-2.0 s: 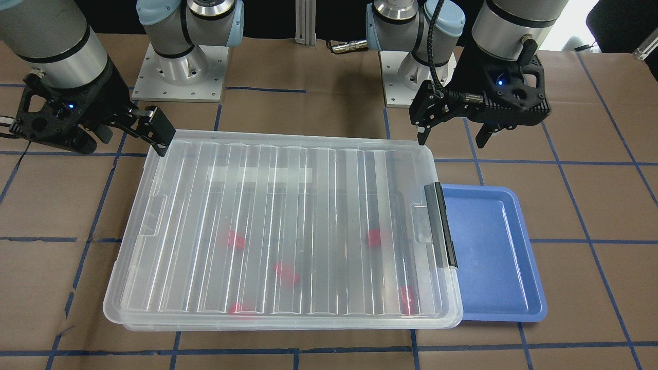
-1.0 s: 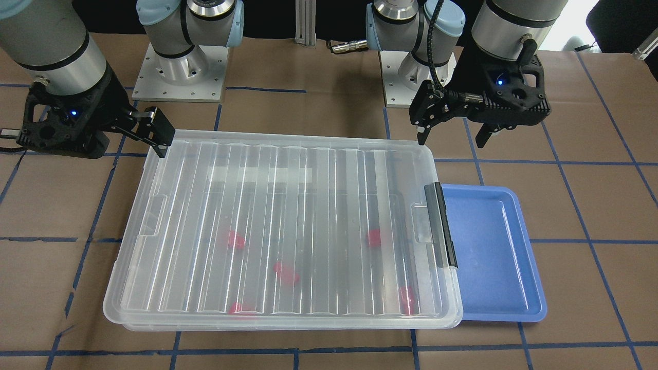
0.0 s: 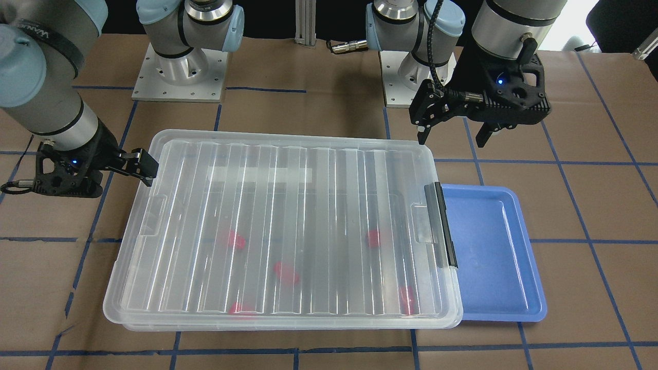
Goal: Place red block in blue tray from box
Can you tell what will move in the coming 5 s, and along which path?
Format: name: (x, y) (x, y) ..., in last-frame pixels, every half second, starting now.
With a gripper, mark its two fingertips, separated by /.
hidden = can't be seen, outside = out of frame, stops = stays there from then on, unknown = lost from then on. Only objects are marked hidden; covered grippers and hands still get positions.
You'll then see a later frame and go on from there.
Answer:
clear plastic box lid: (287, 227) (287, 227) (268, 227) (240, 227) (211, 226) (190, 226) (169, 225) stops
robot's left gripper: (475, 144)/(422, 141) (475, 144)/(422, 141) (475, 144)/(422, 141) (475, 144)/(422, 141) (476, 144)/(422, 141) (476, 144)/(422, 141) (475, 144)/(422, 142) (475, 144)/(422, 141) (476, 145)/(422, 142) (455, 160)/(406, 142) (419, 193)/(396, 155)
robot's right gripper: (149, 181)/(103, 179) (153, 184)/(109, 182) (135, 190)/(89, 188) (109, 190)/(62, 188) (77, 189)/(29, 187) (47, 185)/outside (27, 178)/outside (52, 161)/outside (109, 150)/(56, 140) (148, 145)/(94, 136) (153, 143)/(99, 135)

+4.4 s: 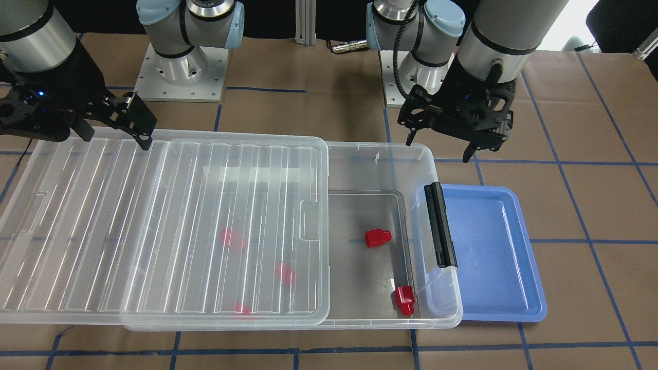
red block: (378, 237) (378, 237) (378, 237) (378, 237) (379, 235) (380, 232) (392, 228) (447, 219) (493, 213) (498, 224) (486, 232)
robot's left gripper: (462, 157)/(411, 142) (422, 186)/(394, 149) (405, 236)/(397, 196) (390, 256)/(385, 220) (382, 251)/(377, 218) (377, 242)/(375, 227) (385, 234)/(382, 220) (415, 203)/(409, 187) (509, 223)/(499, 208) (511, 234)/(505, 220) (484, 242)/(479, 229)
robot's right gripper: (145, 146)/(92, 137) (153, 143)/(98, 135) (157, 142)/(102, 135) (164, 143)/(108, 136) (164, 143)/(109, 137) (164, 144)/(109, 137) (165, 144)/(110, 138) (162, 145)/(106, 139) (86, 150)/(29, 146) outside outside

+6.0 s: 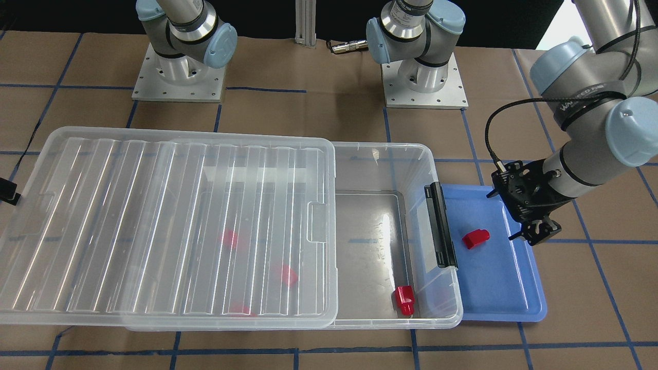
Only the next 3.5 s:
clear plastic box lid: (175, 226) (202, 226) (230, 227) (255, 227) (275, 227) (283, 227) stops
robot's left gripper: (508, 236)/(488, 198) (487, 198)/(456, 158) (468, 172)/(425, 142) (470, 135)/(422, 118) (486, 128)/(435, 124) stops
robot's right gripper: (16, 200)/outside (45, 197)/outside (76, 194)/(31, 189) (106, 192)/(62, 186) (129, 192)/(84, 187) (111, 179)/(59, 173) (139, 150)/(83, 141) (169, 141)/(115, 133)

